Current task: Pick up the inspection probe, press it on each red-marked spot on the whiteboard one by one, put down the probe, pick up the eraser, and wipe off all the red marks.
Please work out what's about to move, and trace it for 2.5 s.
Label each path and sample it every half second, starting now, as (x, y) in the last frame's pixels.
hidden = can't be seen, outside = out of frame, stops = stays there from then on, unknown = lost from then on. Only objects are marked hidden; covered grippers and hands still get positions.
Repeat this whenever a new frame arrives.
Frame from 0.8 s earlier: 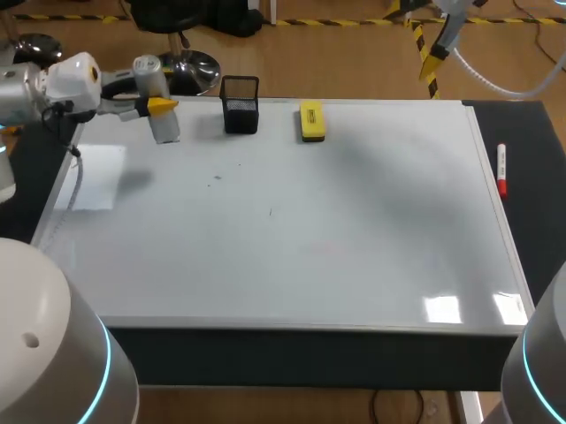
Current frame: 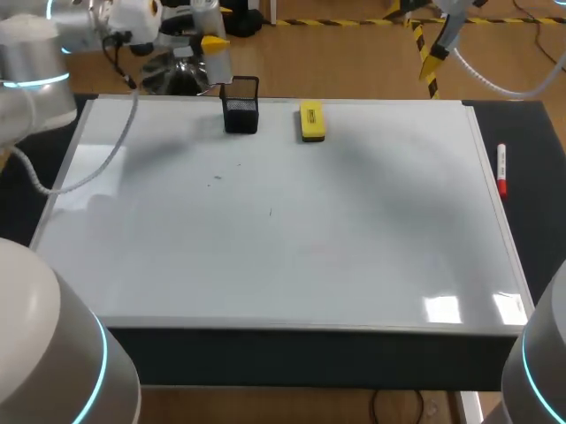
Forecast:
gray cylindrical probe: (211, 36) (220, 44) (228, 52) (236, 60) (237, 71) (238, 81)
robot's left gripper: (224, 26) (243, 29) (248, 37) (248, 48) (250, 57) (251, 68)

